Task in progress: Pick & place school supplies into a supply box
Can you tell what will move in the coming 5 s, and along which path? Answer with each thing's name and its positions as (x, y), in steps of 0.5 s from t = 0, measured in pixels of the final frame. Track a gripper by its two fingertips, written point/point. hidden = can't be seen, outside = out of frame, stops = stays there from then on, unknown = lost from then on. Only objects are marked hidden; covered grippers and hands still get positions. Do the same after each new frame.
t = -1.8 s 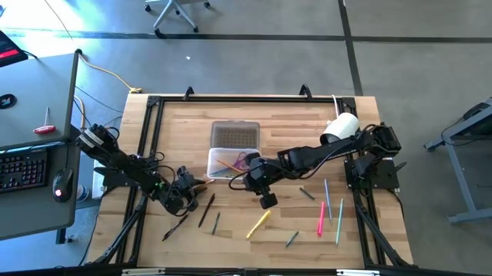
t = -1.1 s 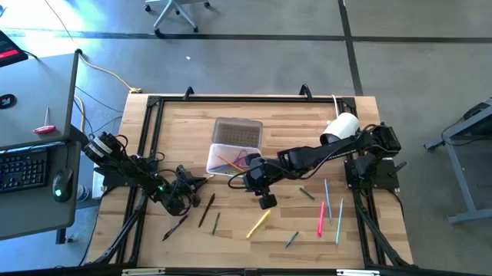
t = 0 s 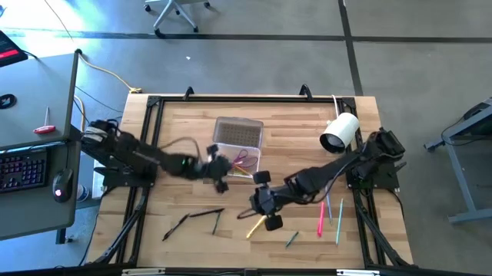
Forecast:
orange pencil: (224, 168) (239, 157) (241, 159) (238, 158) stops
short dark green pencil: (307, 194) (307, 194) (307, 194) (307, 194) (307, 194) (307, 194) (306, 195) (301, 196) (292, 195) (283, 193) (281, 195)
robot's left gripper: (234, 164)/(234, 166) (248, 158)/(248, 161) (257, 152)/(258, 160) (261, 141)/(261, 150) (262, 138)/(262, 147) (262, 138)/(262, 147) (262, 138)/(262, 147) (262, 139)/(262, 147) (254, 144)/(254, 152) (240, 137)/(240, 143) (205, 136)/(205, 137)
robot's right gripper: (253, 208)/(251, 202) (267, 210)/(267, 204) (286, 206)/(287, 201) (304, 200)/(305, 196) (305, 195)/(307, 191) (305, 193)/(307, 189) (299, 198)/(300, 194) (293, 195)/(294, 191) (293, 194)/(293, 194) (262, 168)/(262, 168) (251, 179)/(251, 178)

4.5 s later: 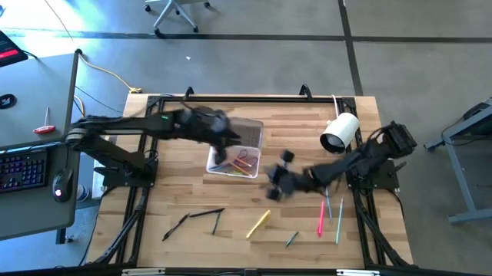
short dark green pencil: (283, 193) (281, 195) hidden hidden (273, 187) (252, 169) (235, 154) (235, 152) stops
robot's left gripper: (240, 137)/(240, 143) (205, 136)/(205, 137) (208, 137)/(209, 141) (215, 138)/(216, 140) stops
robot's right gripper: (262, 168)/(262, 168) (251, 179)/(251, 178) (279, 205)/(276, 200) (280, 199)/(278, 195) (276, 197)/(276, 196) (255, 174)/(254, 173) (231, 153)/(232, 152) (234, 164)/(234, 159) (297, 197)/(298, 191) (329, 205)/(334, 201) (326, 199)/(331, 196)

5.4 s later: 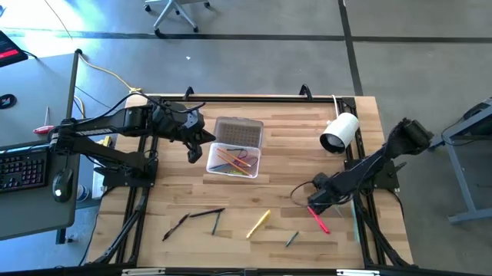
light blue pencil: (330, 199) (301, 186) (274, 174) (247, 161) (242, 159) stops
mint green pencil: (354, 219) (348, 219) (345, 219) (343, 219) (342, 219) (342, 219) (342, 219) (342, 219) (341, 219) (336, 218) (330, 217)
robot's right gripper: (323, 196)/(324, 195) (273, 163)/(273, 163) (237, 155)/(237, 155) (234, 155)/(234, 155) (234, 157)/(236, 154) (249, 189)/(249, 182) (303, 215)/(307, 208) (340, 220)/(345, 215) (337, 213)/(343, 209) (340, 208)/(345, 205) (316, 205)/(316, 204)

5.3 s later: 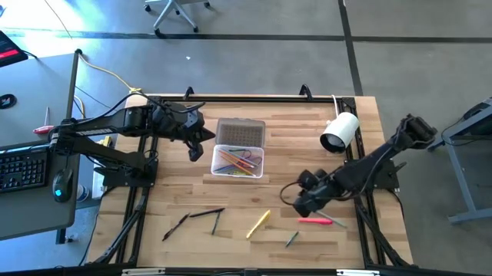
mint green pencil: (327, 217) (327, 217) (327, 217) hidden hidden hidden (240, 155) hidden (243, 154) stops
robot's left gripper: (215, 135)/(215, 137) (214, 137)/(215, 139) (223, 139)/(224, 141) (225, 138)/(225, 140) (225, 139)/(225, 140) (223, 138)/(223, 140) (200, 123)/(201, 125) (202, 128)/(202, 130) (182, 157)/(183, 159) (179, 221)/(179, 223) (178, 222)/(179, 224)
robot's right gripper: (299, 196)/(299, 196) (310, 207)/(313, 202) (310, 209)/(313, 203) (307, 203)/(307, 202) (287, 189)/(287, 189) (244, 160)/(244, 160) (218, 156)/(218, 156) (220, 161)/(220, 156) (250, 170)/(250, 164) (273, 165)/(274, 158) (276, 166)/(276, 160)

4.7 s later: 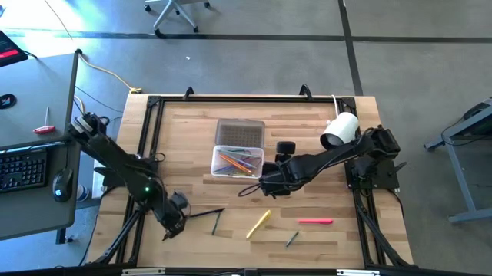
black pen: (176, 227) (175, 225) (173, 223) (173, 217) (198, 186) (222, 165) (227, 161) stops
robot's left gripper: (174, 225)/(175, 226) (181, 218)/(183, 223) (179, 216)/(183, 223) (180, 207)/(181, 209) (198, 180)/(199, 181) (241, 152)/(242, 155) (240, 155)/(241, 163) (234, 146)/(234, 154) (217, 141)/(218, 147) (190, 150)/(190, 151) (195, 158)/(195, 162)
robot's right gripper: (276, 166)/(277, 160) (274, 165)/(275, 159) (273, 166)/(273, 159) (272, 166)/(273, 160) (269, 167)/(269, 161) (275, 176)/(276, 170) (273, 201)/(271, 195) (266, 223)/(262, 218) (262, 227)/(259, 222) (261, 220)/(258, 216) (262, 220)/(260, 214)

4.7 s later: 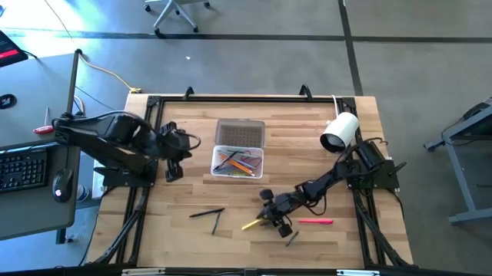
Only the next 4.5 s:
pink highlighter: (315, 221) (315, 221) (315, 221) (315, 221) (315, 221) (315, 221) (315, 221) (315, 221) (314, 221) (287, 193)
yellow highlighter: (258, 221) (258, 221) (242, 186) (242, 178) (242, 169) (241, 160) stops
robot's left gripper: (191, 155)/(191, 156) (199, 160)/(200, 163) (202, 161)/(203, 162) (204, 160)/(204, 162) (204, 158)/(204, 160) (204, 157)/(204, 158) (206, 156)/(207, 158) stops
robot's right gripper: (262, 221)/(260, 215) (261, 218)/(259, 214) (243, 185)/(243, 184) (234, 162)/(234, 159) (239, 170)/(239, 166) (284, 201)/(283, 195) (304, 224)/(303, 218) (308, 225)/(307, 220) (301, 217)/(301, 216) (272, 191)/(272, 190)

